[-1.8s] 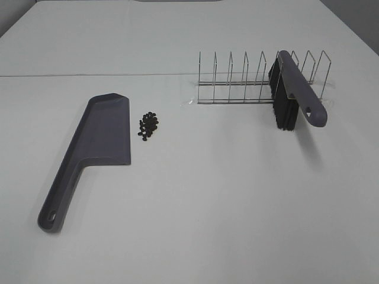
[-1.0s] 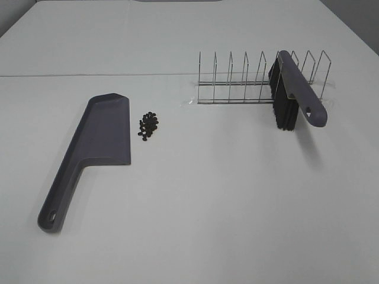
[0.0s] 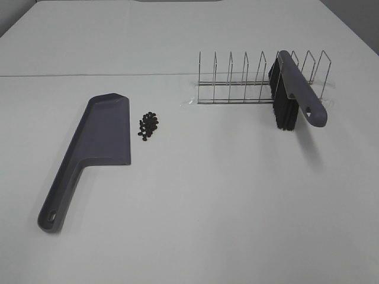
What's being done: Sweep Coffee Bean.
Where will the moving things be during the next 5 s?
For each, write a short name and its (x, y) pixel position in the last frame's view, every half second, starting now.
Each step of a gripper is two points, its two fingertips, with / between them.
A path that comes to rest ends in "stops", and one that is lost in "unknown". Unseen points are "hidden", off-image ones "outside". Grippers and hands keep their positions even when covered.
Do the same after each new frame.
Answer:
left gripper: outside outside outside outside outside outside outside (20, 120)/(60, 118) (32, 163)/(72, 164) (45, 182)/(82, 184) (51, 181)/(74, 184)

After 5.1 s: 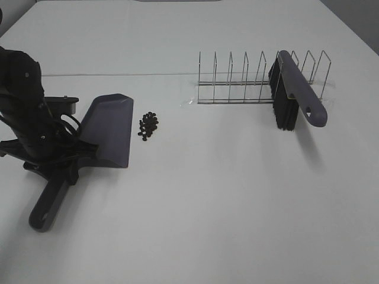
dark grey dustpan: (89, 151) (76, 110) (69, 88) (69, 81) (70, 81) (71, 82) stops
grey brush with black bristles: (294, 92) (294, 92) (294, 92) (294, 92) (294, 92) (294, 92) (294, 92) (294, 92) (297, 83) (308, 39) (306, 21)
left gripper: (52, 180)/(73, 183) (39, 144)/(62, 146) (31, 125)/(56, 127) (30, 119)/(55, 122) (31, 119)/(57, 121) stops
right gripper: outside outside outside outside (339, 21)/(364, 22) (318, 34)/(342, 34) (295, 59)/(319, 58) (284, 83)/(307, 83) (286, 83)/(306, 81) (295, 38)/(316, 35) (287, 17)/(314, 12)

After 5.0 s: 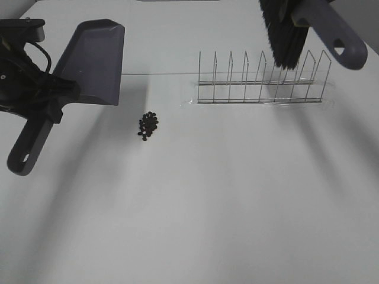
dark grey dustpan: (72, 84) (80, 120) (85, 138) (87, 145) stops
pile of coffee beans: (148, 125) (148, 125) (148, 125) (148, 125) (142, 127) (116, 135) (87, 143) stops
grey brush with black bristles: (306, 21) (255, 82) (242, 121) (223, 134) (188, 134) (152, 130) (143, 95) (182, 47) (271, 32) (327, 58) (327, 102)
left gripper: (32, 121)/(59, 123) (41, 151)/(65, 154) (48, 168)/(70, 171) (51, 175)/(73, 178) stops
right gripper: (287, 17)/(314, 12) (233, 80)/(256, 73) (221, 117)/(241, 109) (205, 133)/(222, 124) (170, 135)/(189, 125) (134, 133)/(155, 123) (129, 97)/(150, 89) (165, 47)/(188, 40) (251, 33)/(278, 25) (309, 60)/(336, 52) (310, 106)/(334, 97)

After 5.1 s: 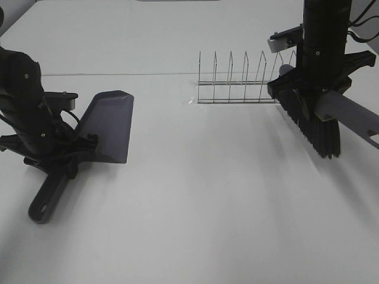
grey brush with black bristles: (326, 112) (328, 114) (325, 111) (322, 105) (317, 98) (311, 93) (309, 96) (310, 102) (316, 110) (322, 116) (323, 115)
right gripper: (309, 117)/(332, 107) (312, 117)/(334, 108) (308, 113)/(329, 105) (304, 107)/(325, 99) (300, 100)/(321, 93) (295, 94)/(316, 88) (294, 96)/(315, 91) (295, 101)/(317, 95) (299, 109)/(322, 101) (306, 115)/(328, 107) (308, 115)/(330, 107)

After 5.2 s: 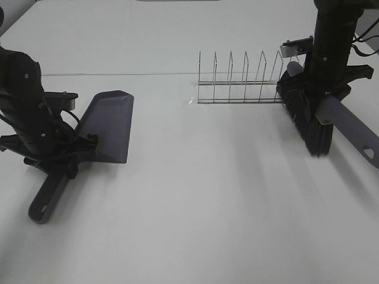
dark grey dustpan: (88, 145) (88, 145) (88, 145) (88, 145) (88, 145) (104, 143) (129, 143) (125, 156) stops
pile of coffee beans: (86, 144) (86, 144) (86, 144) (86, 144) (87, 143) (102, 141) (127, 141) (123, 155) stops
grey brush with black bristles: (323, 114) (317, 107) (311, 93) (304, 95) (298, 94) stops
left gripper: (52, 175)/(73, 178) (52, 175)/(73, 178) (52, 175)/(73, 178) (52, 175)/(73, 178) (52, 175)/(73, 178) (68, 174)/(89, 177) (92, 175)/(114, 177) (86, 182)/(117, 185) (56, 155)/(95, 158) (0, 106)/(0, 109) outside
right gripper: (309, 115)/(331, 106) (301, 109)/(322, 100) (294, 95)/(315, 88) (291, 93)/(313, 88) (283, 91)/(314, 87) (279, 61)/(318, 62) (277, 40)/(317, 40) (277, 37)/(319, 38) (294, 19)/(339, 22) (340, 91)/(378, 92) outside

